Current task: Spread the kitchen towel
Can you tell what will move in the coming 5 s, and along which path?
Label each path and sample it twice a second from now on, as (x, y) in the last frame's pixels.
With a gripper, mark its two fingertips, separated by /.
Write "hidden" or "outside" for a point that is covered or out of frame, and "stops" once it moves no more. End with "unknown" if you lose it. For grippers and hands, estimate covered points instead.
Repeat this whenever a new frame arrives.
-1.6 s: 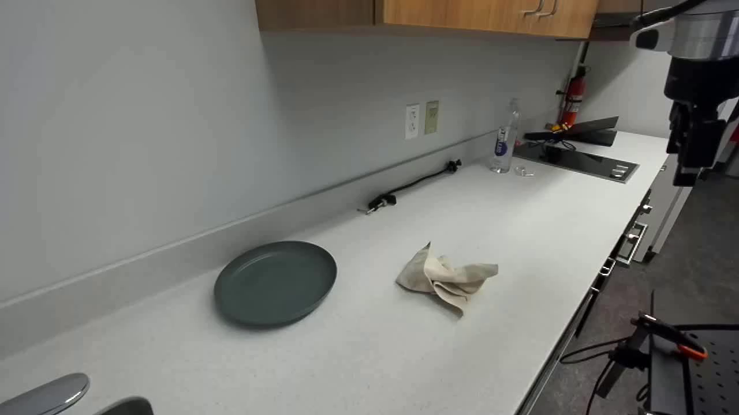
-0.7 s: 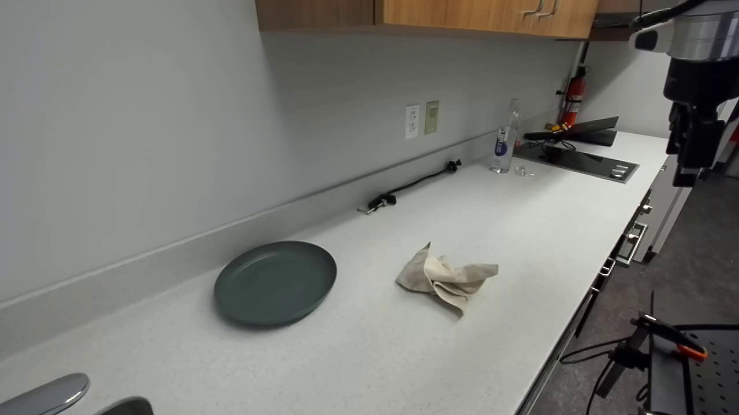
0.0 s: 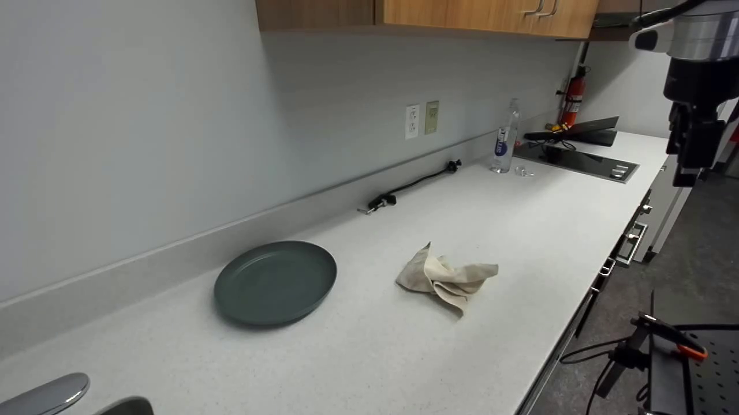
gripper: (675, 151)/(682, 181) (675, 151)/(681, 181) (665, 150)/(671, 179) (582, 98)/(575, 119) (569, 97)/(562, 117) (548, 120)/(544, 141) (498, 178)/(496, 198) (490, 219)/(492, 240) (490, 218)/(492, 239) (492, 248)/(494, 269) (482, 264)/(482, 280)

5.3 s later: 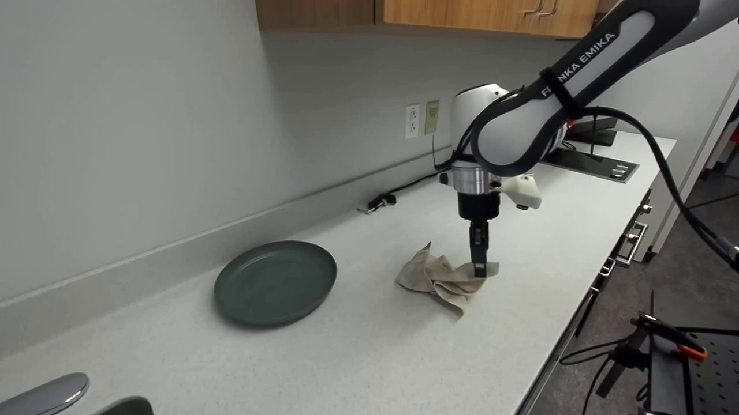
beige kitchen towel: (446, 278) (448, 276) (468, 258) (487, 250) (508, 242) (529, 233) (526, 232) (523, 232) (517, 252) (517, 211) (514, 212)
gripper: (482, 268)/(481, 276) (483, 264)/(483, 265) (490, 226)/(490, 227) (514, 196)/(514, 197) (532, 175)/(533, 175) (547, 163)/(548, 164) (548, 155)/(548, 155) (548, 148)/(548, 148) (538, 168)/(539, 168) (541, 148)/(541, 148) (535, 146)/(535, 146)

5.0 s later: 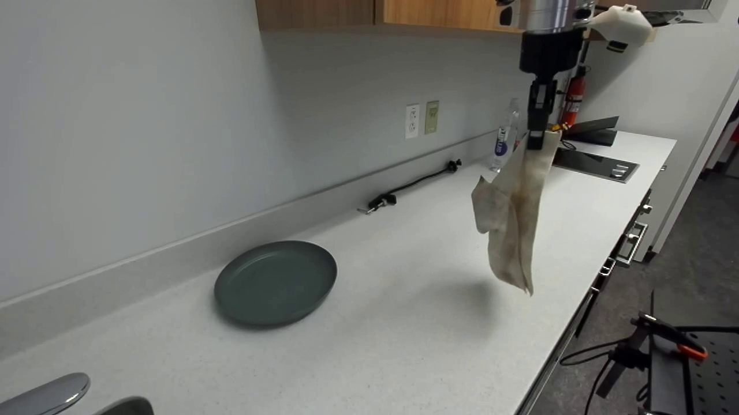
beige kitchen towel: (514, 212) (503, 232) (494, 252) (487, 273) (481, 287) (480, 284) stops
gripper: (535, 146)/(535, 146) (522, 165)/(522, 166) (498, 176)/(498, 177) (495, 209)/(495, 210) (493, 237)/(492, 238) (484, 236)/(483, 236) (489, 228)/(489, 229) (497, 217)/(496, 217) (508, 216)/(501, 221) (512, 210)/(493, 226) (496, 221)/(475, 237)

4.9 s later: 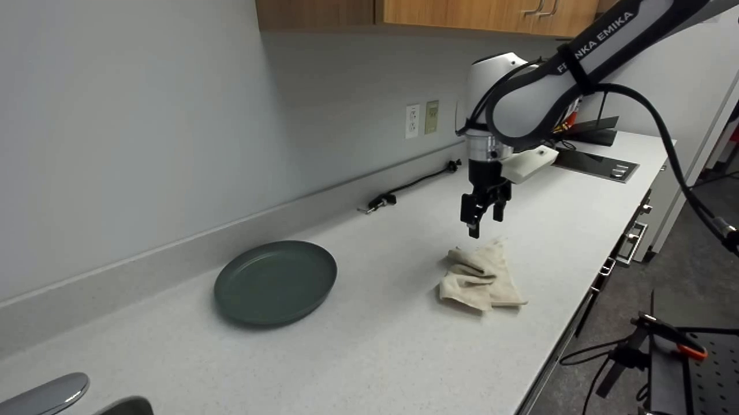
beige kitchen towel: (480, 280) (480, 280) (480, 280) (481, 280) (481, 280) (482, 280) (482, 279) (475, 275) (466, 269) (444, 257) (441, 257)
gripper: (497, 220)/(476, 236) (492, 233)/(476, 249) (488, 242)/(474, 258) (482, 239)/(467, 255) (481, 251)/(465, 265) (477, 257)/(462, 270) (471, 252)/(454, 266) (466, 258)/(456, 267) (452, 253)/(452, 254) (431, 232)/(430, 232) (435, 230)/(423, 239)

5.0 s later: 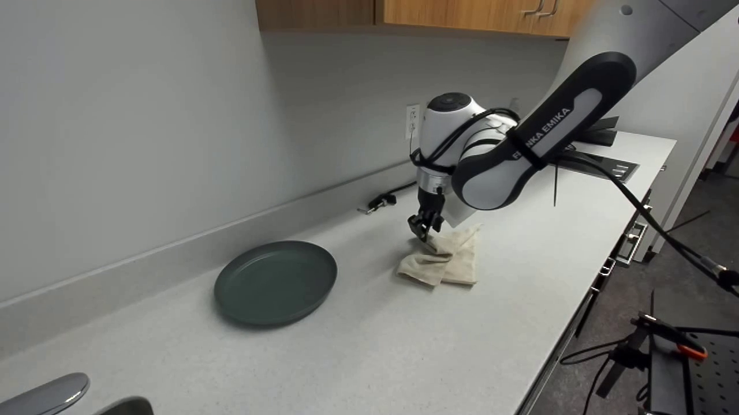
gripper: (435, 230)/(423, 239) (452, 247)/(427, 265) (457, 259)/(435, 273) (458, 263)/(432, 276) (458, 263)/(431, 277) (456, 263)/(429, 275) (456, 263)/(426, 273) (456, 263)/(426, 273) (455, 269)/(423, 275) (444, 276)/(417, 277) (430, 276)/(423, 276)

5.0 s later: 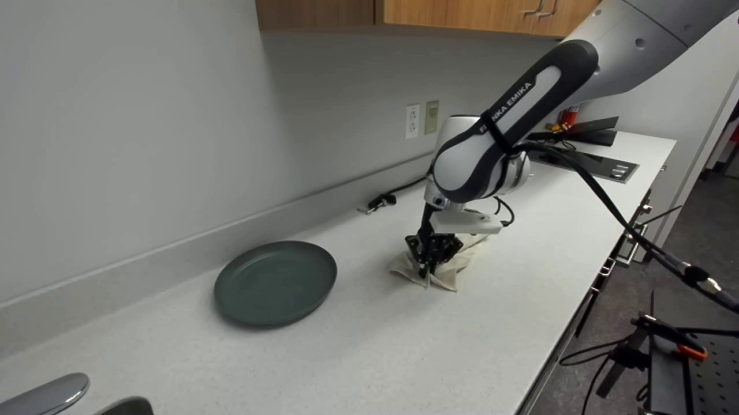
gripper: (430, 276)/(423, 276) (435, 275)/(416, 275) (442, 272)/(408, 272) (435, 282)/(398, 282) (432, 290)/(394, 290) (423, 292)/(389, 292) (423, 288)/(386, 288) (423, 286)/(388, 285) (413, 285)/(399, 285) (407, 280)/(407, 280) (423, 274)/(405, 275)

